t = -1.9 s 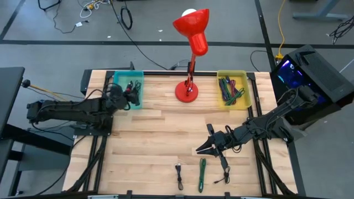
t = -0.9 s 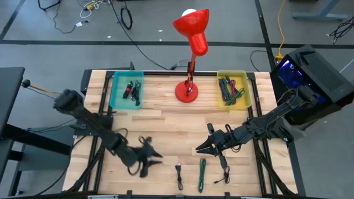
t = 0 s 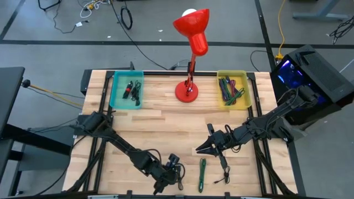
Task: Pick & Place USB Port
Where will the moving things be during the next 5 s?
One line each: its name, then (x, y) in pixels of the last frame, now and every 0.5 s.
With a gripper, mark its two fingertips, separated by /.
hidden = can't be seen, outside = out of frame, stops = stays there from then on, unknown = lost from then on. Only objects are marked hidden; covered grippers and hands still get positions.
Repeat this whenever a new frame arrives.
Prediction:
black USB cable with silver plug: (179, 177) (179, 177) (179, 177) (181, 177) (185, 177) (178, 159) (152, 123) (132, 95) (131, 92) (130, 90) (130, 88)
robot's left gripper: (178, 175)/(176, 179) (181, 177)/(178, 181) (180, 177)/(177, 181) (182, 176)/(180, 180) (185, 174)/(184, 177) (179, 159)/(179, 159) (156, 125)/(156, 125) (137, 93)/(137, 93) (126, 85)/(126, 85) (129, 85)/(129, 85) (129, 85)/(129, 85)

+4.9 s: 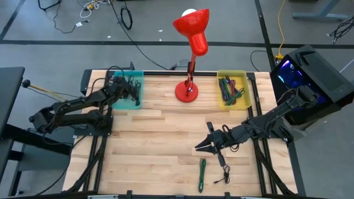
thin black coiled USB cable: (225, 176) (225, 176) (225, 176) (225, 176) (225, 176) (225, 176) (225, 176) (225, 175) (214, 172) (201, 168) (188, 163)
robot's left gripper: (128, 85)/(129, 85) (128, 84)/(132, 85) (153, 102)/(154, 105) (154, 127)/(154, 133) (153, 142)/(153, 149) (156, 143)/(156, 150) (156, 144)/(156, 150) (156, 144)/(156, 150) (156, 141)/(156, 148) (162, 144)/(161, 151) (178, 149)/(176, 157)
robot's right gripper: (196, 150)/(195, 148) (196, 150)/(196, 147) (200, 151)/(200, 150) (213, 172)/(213, 171) (226, 178)/(226, 178) (228, 175)/(230, 173) (227, 175)/(232, 171) (226, 174)/(229, 171) (213, 163)/(213, 162) (189, 154)/(189, 154) (186, 160)/(186, 159)

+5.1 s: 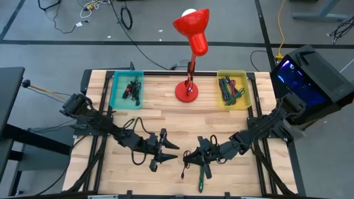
thin black coiled USB cable: (186, 163) (184, 160) (182, 159) (180, 160) (180, 159) (177, 154) (164, 134) (150, 114) (137, 99) (134, 98) (131, 97)
robot's left gripper: (180, 149)/(178, 157) (180, 150)/(178, 157) (180, 148)/(178, 155) (181, 148)/(180, 155) (182, 151)/(181, 154) (181, 150)/(181, 150) (176, 133)/(176, 134) (148, 109)/(148, 109) (133, 96)/(133, 96) (127, 95)/(127, 95) (120, 92)/(120, 92)
robot's right gripper: (185, 160)/(185, 160) (182, 157)/(182, 157) (181, 157)/(181, 156) (179, 157)/(179, 157) (177, 155)/(177, 155) (179, 161)/(179, 157) (186, 169)/(185, 164) (189, 172)/(189, 168) (190, 180)/(189, 176) (188, 180)/(187, 176) (185, 176)/(185, 172)

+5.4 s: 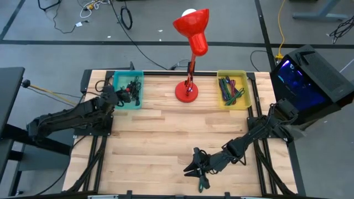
green bundled cable: (202, 175) (202, 175) (202, 175) (202, 175) (202, 175) (202, 175) (202, 175) (200, 175) (198, 165) (210, 133) (222, 102)
robot's left gripper: (122, 90)/(125, 90) (123, 86)/(129, 86) (143, 110)/(144, 113) (149, 128)/(149, 134) (159, 138)/(160, 145) (162, 142)/(163, 150) (162, 143)/(163, 151) (162, 143)/(162, 151) (162, 143)/(162, 151) (162, 143)/(162, 151) (163, 140)/(163, 148)
robot's right gripper: (184, 175)/(184, 171) (184, 175)/(184, 171) (184, 175)/(184, 171) (188, 169)/(189, 166) (201, 172)/(202, 171) (204, 172)/(206, 170) (201, 176)/(205, 171) (200, 171)/(202, 169) (198, 164)/(198, 164) (211, 127)/(211, 127) (226, 95)/(226, 95)

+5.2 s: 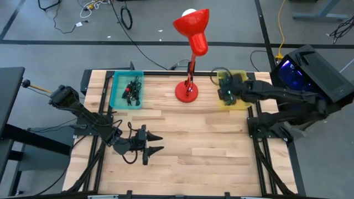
robot's left gripper: (163, 139)/(164, 148) (164, 137)/(165, 145) (164, 137)/(165, 145) (164, 137)/(165, 145) (163, 132)/(165, 141) (162, 126)/(165, 135) (168, 120)/(171, 128) (168, 120)/(171, 128) (160, 116)/(162, 124) (145, 111)/(147, 119) (140, 104)/(142, 110)
robot's right gripper: (230, 87)/(230, 87) (231, 82)/(231, 82) (233, 81)/(233, 81) (232, 81)/(235, 80) (198, 93)/(200, 91) (189, 123)/(189, 118) (185, 133)/(185, 129) (185, 133)/(184, 129) (189, 129)/(189, 125) (205, 128)/(205, 124) (216, 121)/(216, 118)

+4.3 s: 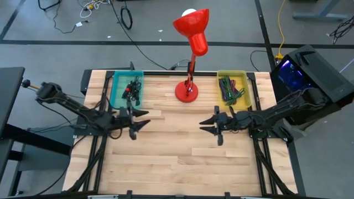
robot's left gripper: (150, 113)/(151, 120) (142, 108)/(144, 115) (133, 96)/(134, 101) (126, 92)/(127, 97) (125, 89)/(126, 94) (123, 86)/(125, 90) (123, 85)/(125, 89) (139, 108)/(139, 116) stops
robot's right gripper: (199, 128)/(199, 124) (213, 127)/(212, 123) (222, 111)/(222, 108) (232, 106)/(231, 103) (226, 117)/(226, 113) (222, 124)/(221, 120) stops

